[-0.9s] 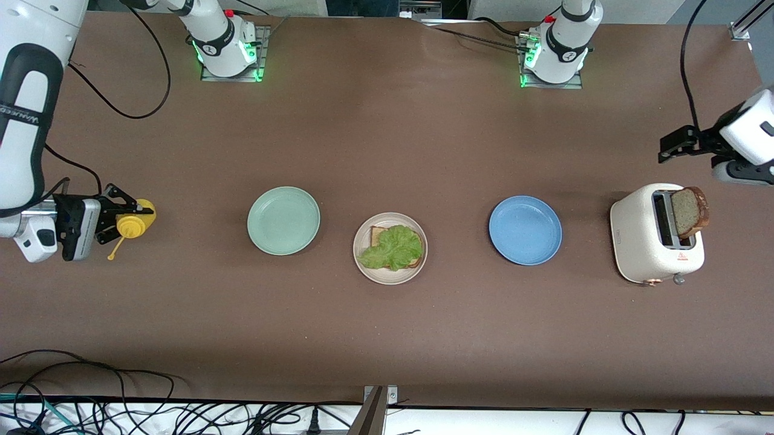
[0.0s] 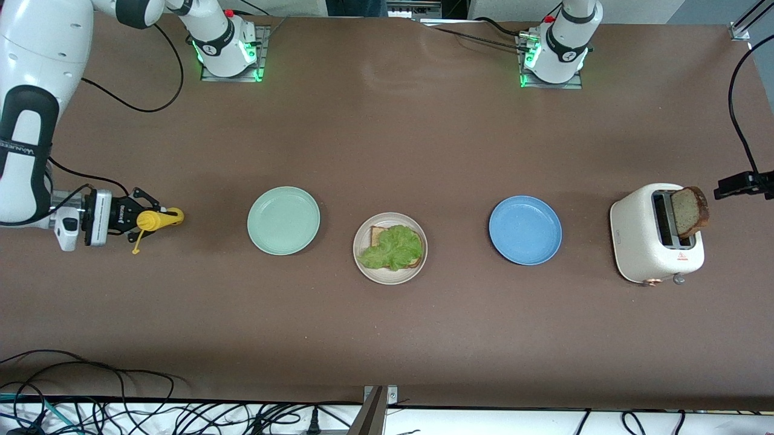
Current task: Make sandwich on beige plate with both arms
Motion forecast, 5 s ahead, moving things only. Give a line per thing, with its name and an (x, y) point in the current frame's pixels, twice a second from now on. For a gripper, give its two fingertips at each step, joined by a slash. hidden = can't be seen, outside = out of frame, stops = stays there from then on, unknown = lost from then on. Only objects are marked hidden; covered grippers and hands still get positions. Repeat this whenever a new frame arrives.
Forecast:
yellow mustard bottle: (158, 220) (168, 225) (178, 230) stops
toasted bread slice: (687, 213) (687, 213) (687, 213) (690, 210) (705, 200) (680, 198) (593, 192) (512, 193) (456, 206) (412, 223) (387, 234)
robot's left gripper: (717, 194)/(764, 194) (685, 212)/(724, 212) (677, 210)/(698, 210) (688, 208)/(692, 207) (710, 195)/(713, 195) (691, 190)/(695, 191) (600, 186)/(604, 187) (508, 181)/(511, 182) (447, 203)/(450, 204) (398, 225)/(400, 225) (390, 230)/(392, 231)
robot's right gripper: (175, 221)/(176, 215) (185, 230)/(186, 224) (193, 235)/(194, 229) (195, 238)/(197, 227) (185, 246)/(191, 218) (162, 241)/(169, 211) (128, 240)/(134, 209) (113, 236)/(120, 209) (108, 234)/(116, 209) (118, 234)/(128, 212) (129, 221)/(156, 207)

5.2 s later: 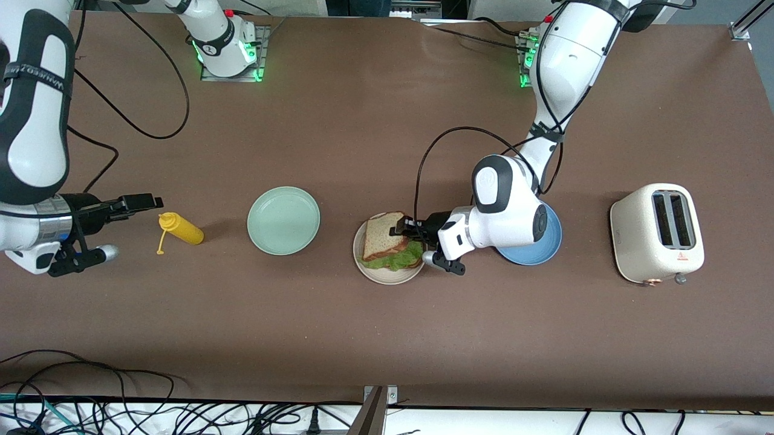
robot's left gripper: (391, 231)/(393, 232) (391, 231)/(408, 241) (410, 240)/(432, 253) (455, 239)/(478, 256) (496, 222)/(525, 241) (542, 202)/(577, 221) (588, 174)/(632, 188) (620, 155)/(668, 162) (630, 153)/(678, 158) (631, 139)/(681, 143) (628, 138)/(678, 143)
robot's right gripper: (127, 214)/(159, 203) (101, 211)/(144, 206) (88, 203)/(132, 200) stops

